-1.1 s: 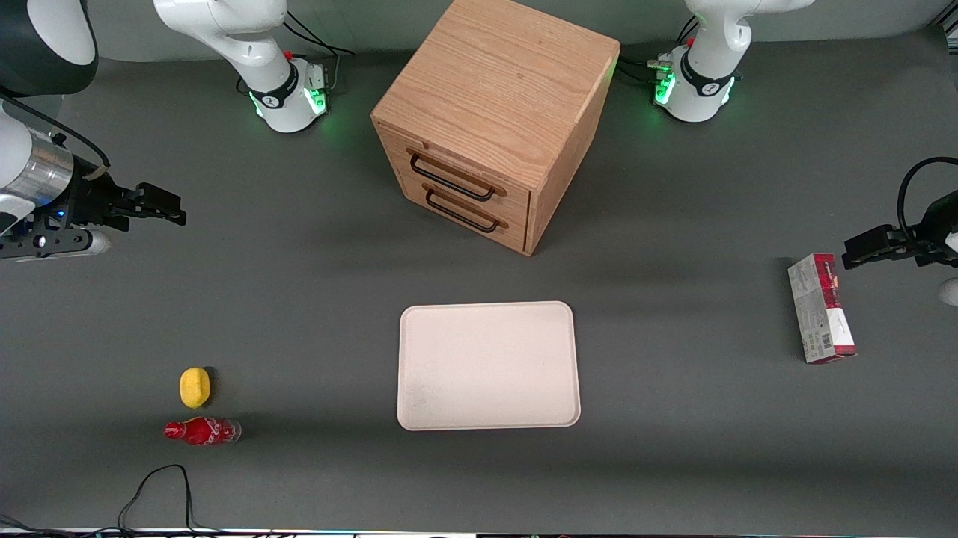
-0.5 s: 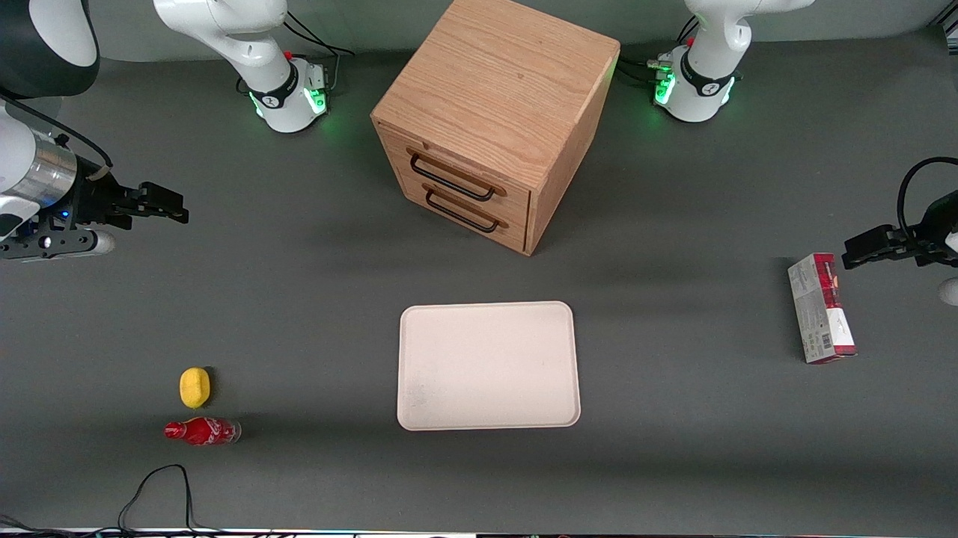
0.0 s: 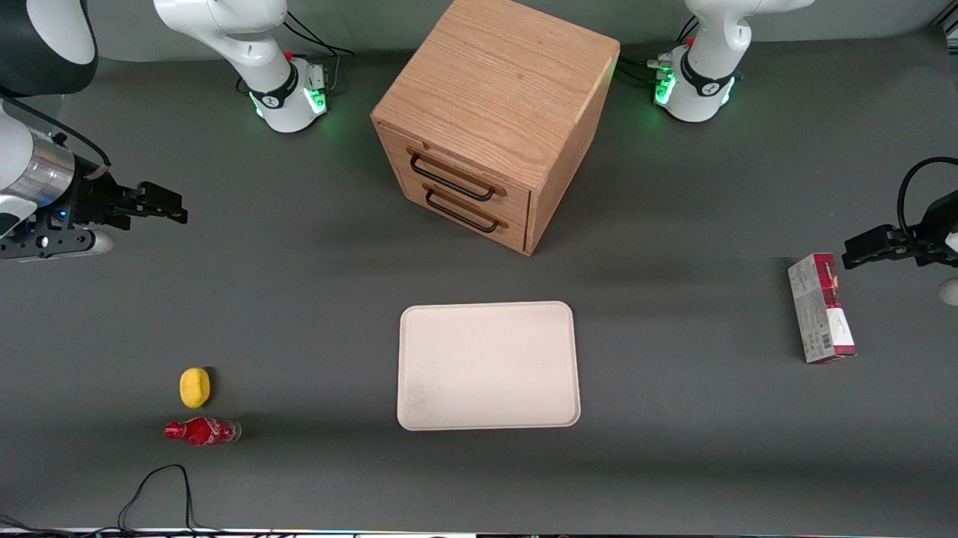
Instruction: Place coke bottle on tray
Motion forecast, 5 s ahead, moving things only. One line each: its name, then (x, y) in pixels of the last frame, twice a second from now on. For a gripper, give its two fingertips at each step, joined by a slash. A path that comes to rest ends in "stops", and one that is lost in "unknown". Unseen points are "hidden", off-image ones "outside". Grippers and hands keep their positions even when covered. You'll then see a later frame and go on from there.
red coke bottle: (205, 432) (205, 432) (205, 432) (205, 432) (205, 432) (205, 431) (206, 426) (206, 421) (194, 398) (181, 343) (175, 284)
gripper: (132, 224)/(184, 218) (113, 246)/(167, 241) (90, 342)/(140, 343) (108, 386)/(157, 387) (154, 414)/(199, 415) (158, 425)/(202, 425) (172, 427)/(196, 427) (177, 427)/(192, 428) (168, 398)/(184, 398) (103, 324)/(122, 324) (120, 263)/(139, 263)

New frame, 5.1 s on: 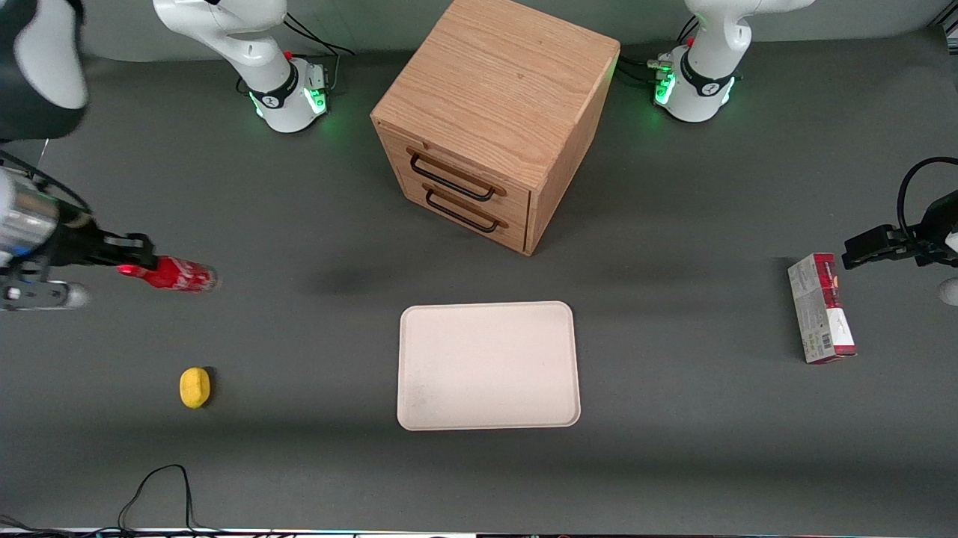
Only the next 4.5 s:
red coke bottle: (174, 275) (283, 323) (372, 368) (403, 389) (409, 395) stops
gripper: (135, 265)/(154, 264) (269, 314)/(286, 317) (352, 360)/(368, 365) (387, 378)/(401, 383) (390, 381)/(404, 385) (381, 382)/(413, 393) (361, 368)/(405, 381) (256, 319)/(307, 325) (175, 235)/(227, 232) (147, 207)/(200, 202)

